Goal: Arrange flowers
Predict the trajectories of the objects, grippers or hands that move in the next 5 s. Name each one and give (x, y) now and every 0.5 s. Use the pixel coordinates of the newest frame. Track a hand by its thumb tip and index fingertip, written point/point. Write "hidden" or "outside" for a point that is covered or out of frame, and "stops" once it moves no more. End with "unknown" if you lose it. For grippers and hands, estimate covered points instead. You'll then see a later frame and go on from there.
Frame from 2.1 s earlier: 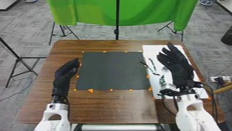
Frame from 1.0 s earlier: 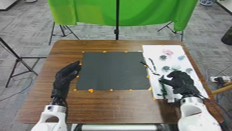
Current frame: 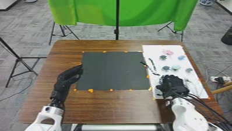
leafy green sprig: (163, 87) (162, 87) (141, 83) (118, 79) (103, 77) (97, 80) (97, 81) (95, 80) (94, 81) stops
left robot hand: (79, 76)/(82, 65) (74, 74)/(77, 64) (59, 71)/(62, 62) (54, 70)/(58, 61) (60, 69)/(65, 60) (63, 70)/(68, 61) (64, 72)/(69, 63) (65, 73)/(70, 64) (65, 73)/(71, 65) (65, 74)/(70, 65) (65, 75)/(69, 66)
right robot hand: (157, 87)/(162, 80) (158, 85)/(162, 79) (139, 77)/(142, 73) (115, 73)/(119, 68) (99, 72)/(102, 68) (89, 76)/(95, 69) (92, 77)/(101, 70) (95, 81)/(104, 74) (93, 81)/(101, 74) (122, 72)/(129, 65) (174, 67)/(183, 62)

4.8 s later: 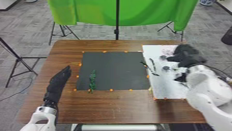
thin branched stem with buds: (191, 88) (191, 88) (190, 88) (154, 84) (118, 79) (104, 78) (104, 79) (104, 79) (108, 79) (110, 79) (110, 79)
left robot hand: (65, 75)/(69, 66) (65, 75)/(68, 66) (65, 76)/(69, 67) (67, 76)/(70, 68) (69, 76)/(72, 68) (70, 76)/(74, 68) (71, 76)/(75, 68) stops
right robot hand: (167, 59)/(174, 53) (185, 79)/(197, 74) (190, 86)/(195, 82) (155, 81)/(159, 77) (120, 77)/(123, 72) (104, 75)/(109, 70) (99, 78)/(105, 73) (97, 83)/(101, 78) (102, 84)/(107, 78) (107, 78)/(114, 71) (129, 56)/(136, 52)

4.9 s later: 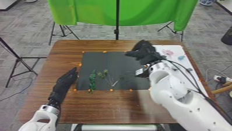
dark green forked stem: hidden (150, 67) (148, 64) (145, 60) (138, 68) (131, 77) (129, 79) stops
right robot hand: (125, 54)/(133, 49) (141, 65)/(150, 60) (145, 65)/(151, 60) (145, 62)/(149, 57) (139, 69)/(141, 65) (131, 75)/(136, 72) (134, 68)/(144, 65) (132, 79)/(141, 75) (138, 72)/(146, 69) (149, 69)/(156, 65) (162, 71)/(166, 65)

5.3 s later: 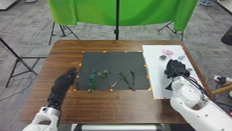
dark teal flower: (167, 69) (123, 70) (79, 70) hidden (83, 79) stops
pale mint-white flower: hidden hidden (176, 68) (176, 68) (176, 68) hidden hidden hidden (116, 52) (109, 57) (101, 62)
left robot hand: (71, 76)/(75, 68) (64, 75)/(67, 66) (56, 75)/(59, 65) (58, 74)/(62, 64) (59, 75)/(58, 63) (57, 79)/(55, 68) (59, 79)/(57, 69) (60, 79)/(59, 69) (62, 80)/(61, 70) (63, 79)/(63, 69) (64, 78)/(64, 68)
right robot hand: (165, 72)/(167, 68) (122, 72)/(122, 67) (78, 72)/(77, 66) (82, 78)/(82, 73) (81, 76)/(83, 67) (134, 52)/(137, 43) (127, 53)/(130, 45) (121, 53)/(123, 47) (115, 53)/(117, 49) (106, 58)/(109, 53) (98, 62)/(101, 58)

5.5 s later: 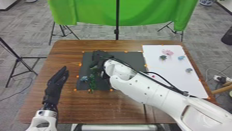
grey-blue flower: (189, 70) (189, 70) (189, 70) (189, 70) (189, 70) hidden hidden hidden hidden hidden (103, 72)
left robot hand: (65, 78)/(65, 67) (66, 78)/(66, 67) (65, 81)/(65, 70) (65, 80)/(65, 70) (65, 81)/(65, 71) (66, 81)/(67, 71) (67, 80)/(68, 70) stops
right robot hand: (90, 67)/(93, 62) (88, 55)/(92, 48) (160, 41)/(166, 33) (182, 68)/(189, 63) (181, 70)/(182, 65) (127, 59)/(126, 54) (117, 63)/(117, 58) (107, 67)/(107, 63) (99, 71)/(99, 65) (103, 64)/(104, 55) (130, 40)/(135, 27)

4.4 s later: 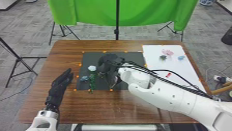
grey-green flower with yellow centre: (163, 57) hidden (163, 57) (159, 57) (137, 56) (122, 68) (115, 76) stops
light blue flower: (181, 57) (181, 57) hidden hidden (181, 57) (181, 57) (181, 57) hidden hidden hidden (175, 54)
left robot hand: (69, 79)/(70, 69) (69, 80)/(70, 70) (68, 81)/(69, 71) (68, 81)/(69, 70) (68, 81)/(68, 70) (65, 79)/(61, 67) (65, 79)/(61, 66) (66, 80)/(62, 67) (67, 80)/(63, 67) (68, 80)/(64, 68) (68, 81)/(65, 68)
right robot hand: (98, 71)/(99, 63) (121, 37)/(126, 22) (158, 52)/(163, 45) (157, 59)/(159, 54) (136, 57)/(137, 52) (121, 69)/(123, 64) (114, 75)/(117, 68) (138, 50)/(143, 41) (165, 49)/(172, 42) (171, 52)/(177, 47) (173, 54)/(176, 50)

